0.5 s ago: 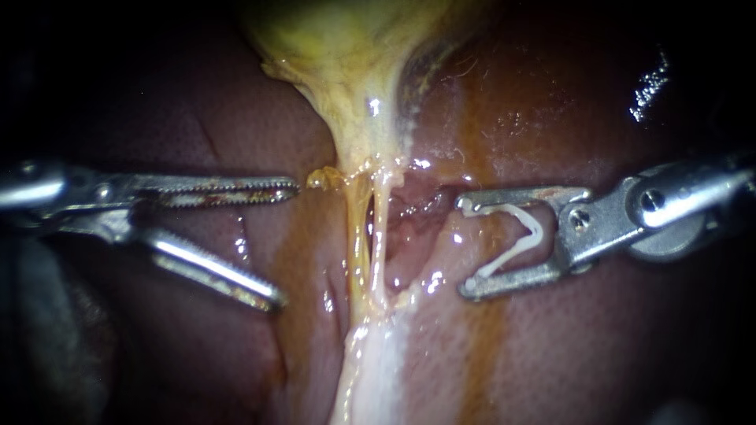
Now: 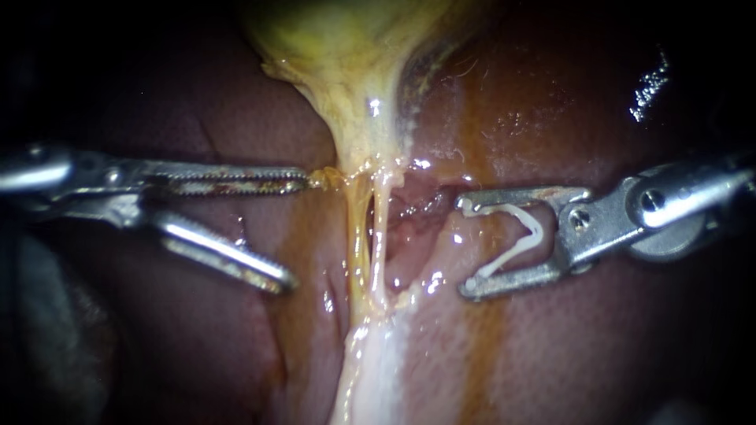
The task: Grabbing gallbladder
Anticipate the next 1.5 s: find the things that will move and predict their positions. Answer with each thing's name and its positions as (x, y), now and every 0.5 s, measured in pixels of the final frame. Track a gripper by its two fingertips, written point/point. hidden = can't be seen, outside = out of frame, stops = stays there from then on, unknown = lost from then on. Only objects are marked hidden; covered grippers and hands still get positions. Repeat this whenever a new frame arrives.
left gripper: (310, 182)/(294, 286) (347, 148)/(338, 235) (359, 174)/(358, 189) (330, 152)/(328, 166)

